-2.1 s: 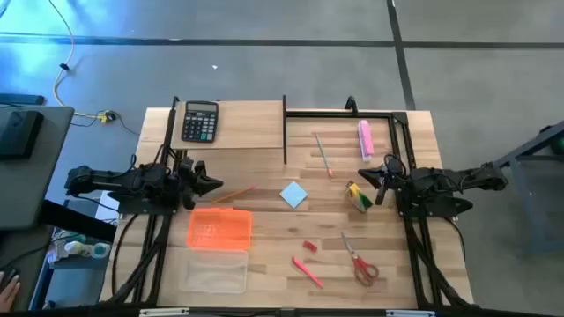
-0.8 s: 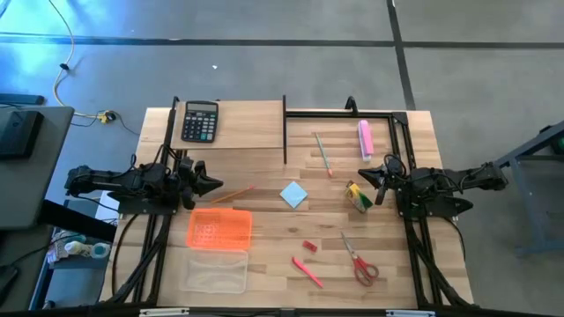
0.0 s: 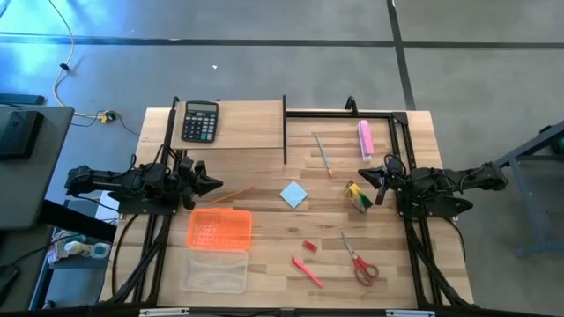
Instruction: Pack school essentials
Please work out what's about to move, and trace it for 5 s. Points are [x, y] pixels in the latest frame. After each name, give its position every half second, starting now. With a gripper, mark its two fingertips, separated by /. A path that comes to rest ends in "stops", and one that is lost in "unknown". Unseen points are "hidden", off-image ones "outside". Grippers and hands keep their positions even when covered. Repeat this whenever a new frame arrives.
robot's right gripper: [357, 171]/[357, 171] [357, 171]/[357, 171] [363, 162]/[363, 162] [366, 172]/[366, 172] [363, 217]/[363, 217] [374, 250]/[375, 249] [367, 271]/[373, 263] [364, 277]/[370, 270] [365, 275]/[371, 269] stops

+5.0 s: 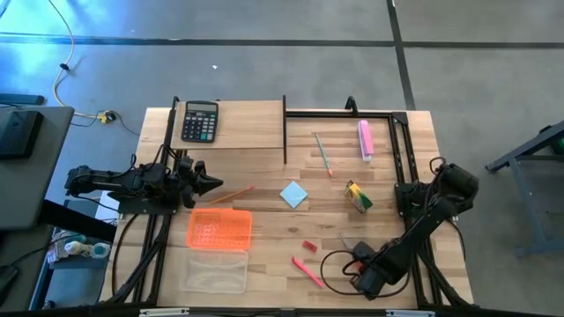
red-handled scissors: [360, 263] [330, 255] [302, 240] [281, 218] [263, 196] [254, 186] [255, 189] [255, 190] [254, 188] [254, 185] [257, 175]
robot's left gripper: [223, 183]/[223, 183] [222, 187]/[222, 187] [222, 188]/[222, 188] [223, 186]/[222, 189] [219, 180]/[216, 183] [210, 185]/[207, 188] [210, 190]/[210, 190] [208, 197]/[208, 197] [202, 211]/[202, 211] [183, 228]/[183, 228] [172, 242]/[172, 242]
robot's right gripper: [365, 272]/[367, 270] [337, 268]/[338, 266] [306, 249]/[307, 247] [284, 230]/[284, 228] [269, 206]/[269, 204] [255, 196]/[255, 193] [262, 202]/[262, 200] [266, 203]/[266, 202] [266, 201]/[266, 200] [266, 193]/[266, 192] [269, 182]/[269, 181]

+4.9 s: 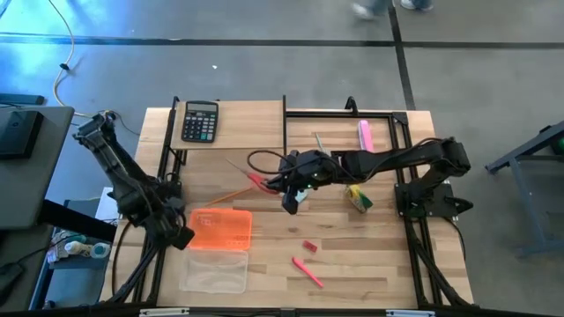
red-handled scissors: [256, 179] [260, 166] [260, 166] [260, 167] [261, 172] [261, 178] [262, 193] [264, 222] [261, 245] [251, 257] [250, 260]
clear pencil box with orange lid: [217, 250] [217, 250] [217, 250] [230, 250] [245, 249] stops
robot's left gripper: [173, 238]/[173, 238] [175, 246]/[175, 246] [180, 253]/[180, 253] [197, 250]/[197, 250] [216, 249]/[216, 249] [213, 246]/[213, 246] [208, 236]/[208, 236] [208, 221]/[208, 221] [211, 203]/[211, 203] [213, 196]/[213, 196] [213, 195]/[213, 195]
robot's right gripper: [268, 186]/[268, 185] [271, 175]/[271, 175] [272, 176]/[272, 175] [272, 176]/[272, 176] [274, 178]/[274, 177] [274, 182]/[274, 181] [275, 202]/[275, 201] [279, 231]/[279, 230] [274, 257]/[274, 256] [265, 267]/[265, 267] [264, 271]/[264, 270]

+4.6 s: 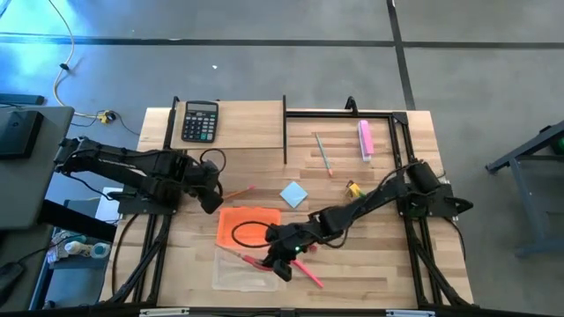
red-handled scissors: [249, 260] [251, 260] [252, 261] [253, 264] [252, 270] stops
robot's left gripper: [213, 195]/[213, 195] [213, 195]/[213, 195] [213, 195]/[213, 195] [213, 195]/[213, 195] [213, 195]/[213, 195] [217, 192]/[219, 198] [239, 184]/[240, 193] [245, 180]/[246, 189] stops
robot's right gripper: [264, 267]/[264, 267] [264, 271]/[264, 271] [266, 268]/[266, 267] [265, 269]/[267, 263] [261, 266]/[263, 259] [257, 239]/[260, 232] [273, 207]/[276, 198] [302, 181]/[305, 172] [333, 162]/[338, 154] [348, 160]/[352, 153] [351, 148]/[356, 141]

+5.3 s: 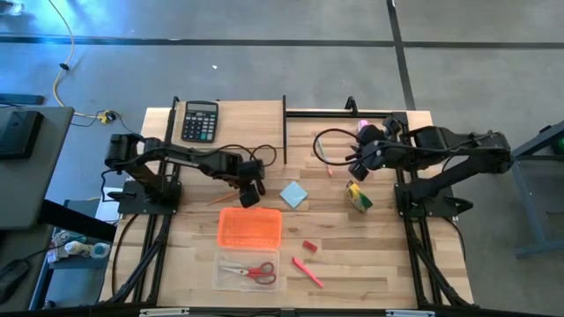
robot's left gripper: [248, 182]/[252, 189] [249, 181]/[252, 189] [248, 183]/[251, 189] [250, 188]/[250, 189] [251, 189]/[251, 190] [253, 191]/[253, 192] [267, 205]/[267, 205] [268, 245]/[268, 246] [266, 277]/[266, 278] [264, 282]/[263, 283] [266, 278]/[264, 282]
robot's right gripper: [351, 146]/[357, 139] [350, 146]/[356, 139] [349, 146]/[355, 140] [349, 146]/[355, 140] [349, 146]/[355, 140] [349, 147]/[355, 140] [349, 146]/[354, 140] [348, 147]/[354, 142] [341, 162]/[347, 158] stops

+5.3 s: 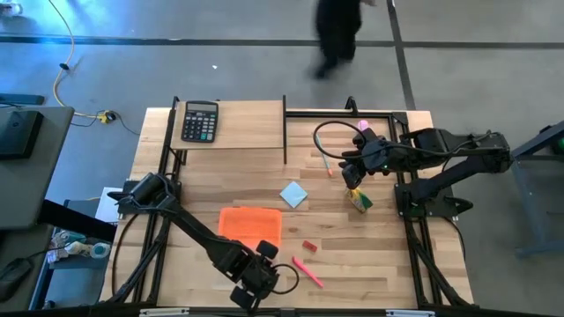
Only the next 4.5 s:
robot's left gripper: [267, 275]/[262, 284] [270, 249]/[267, 257] [265, 187]/[263, 196] [240, 165]/[242, 173] [232, 170]/[235, 177] [234, 164]/[238, 170] stops
robot's right gripper: [340, 164]/[345, 160] [343, 165]/[348, 160] [345, 153]/[351, 148] [352, 133]/[358, 130] [346, 150]/[352, 148] [330, 160]/[335, 158] [325, 166]/[331, 163] [328, 172]/[333, 169] [327, 175]/[332, 172] [331, 174]/[331, 174]

